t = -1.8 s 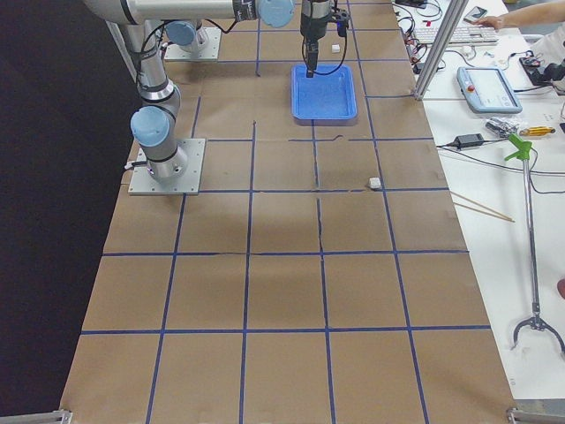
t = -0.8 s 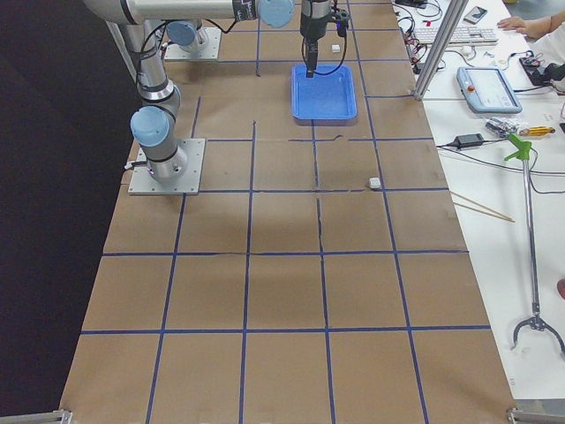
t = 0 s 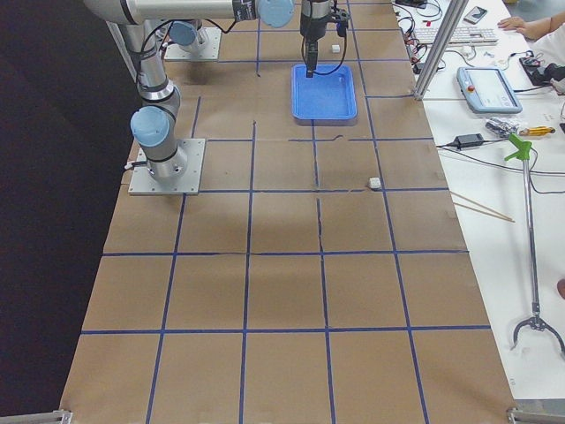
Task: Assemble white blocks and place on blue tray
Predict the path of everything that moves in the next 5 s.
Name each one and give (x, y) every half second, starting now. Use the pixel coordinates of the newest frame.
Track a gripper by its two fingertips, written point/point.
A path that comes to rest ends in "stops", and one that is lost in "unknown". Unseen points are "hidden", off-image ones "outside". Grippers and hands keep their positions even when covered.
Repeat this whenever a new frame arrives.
white block: (335, 49) (335, 49) (335, 49) (335, 49) (336, 51) (337, 53) (338, 55) (330, 69) (322, 83) (318, 86) (316, 88)
robot's left gripper: (311, 6)/(315, 16) (322, 23)/(325, 33) (327, 31)/(330, 42) (331, 39)/(333, 50) (333, 44)/(335, 52) (334, 45)/(336, 50) (338, 48)/(338, 52) (330, 71)/(328, 75) (322, 81)/(317, 85) (322, 84)/(314, 86) (320, 86)/(313, 87)
robot's right gripper: (308, 60)/(309, 77) (308, 60)/(309, 77) (308, 60)/(309, 77) (308, 60)/(309, 77) (308, 60)/(309, 77) (308, 60)/(309, 77) (308, 60)/(309, 77) (308, 60)/(309, 78) (309, 60)/(310, 77) (308, 64)/(319, 81) (314, 87)/(339, 98)

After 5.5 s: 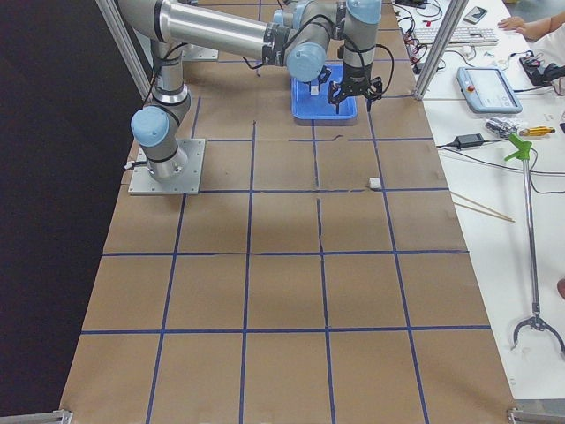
robot's left gripper: (318, 89)/(310, 89) (319, 89)/(308, 90) (326, 80)/(306, 82) (317, 47)/(295, 48) (294, 16)/(272, 16) (291, 6)/(273, 12) outside/(288, 6) outside outside stops
robot's right gripper: (341, 113)/(369, 111) (362, 137)/(389, 135) (363, 164)/(388, 164) (362, 175)/(386, 175) (363, 180)/(386, 179) (364, 181)/(383, 181) (368, 182)/(379, 182) (376, 178)/(385, 178) (374, 154)/(383, 153) (357, 125)/(366, 125) (344, 101)/(352, 101)

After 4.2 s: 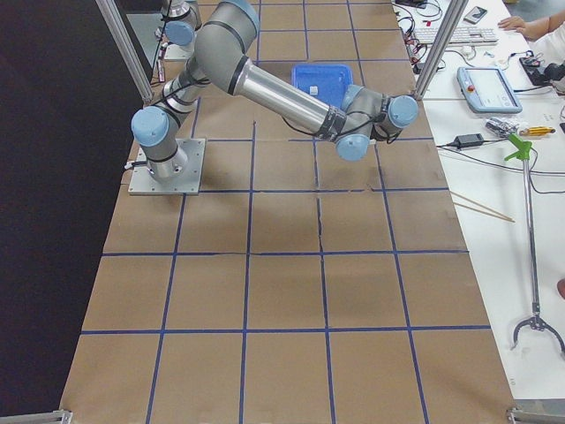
robot's right gripper: (367, 142)/(376, 142) (352, 114)/(361, 113) (337, 97)/(345, 97) (319, 101)/(327, 101) (316, 97)/(323, 97) (316, 93)/(323, 93) (311, 92)/(319, 92) (307, 92)/(315, 92) stops

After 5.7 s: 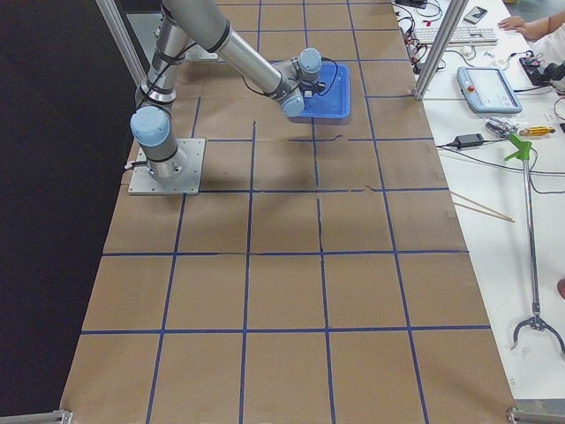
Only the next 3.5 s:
robot's right gripper: (303, 92)/(311, 93) (305, 93)/(312, 93) (305, 93)/(312, 93) (304, 92)/(313, 93) (302, 91)/(316, 93) (307, 86)/(327, 89) (317, 81)/(337, 90) (326, 80)/(341, 93)

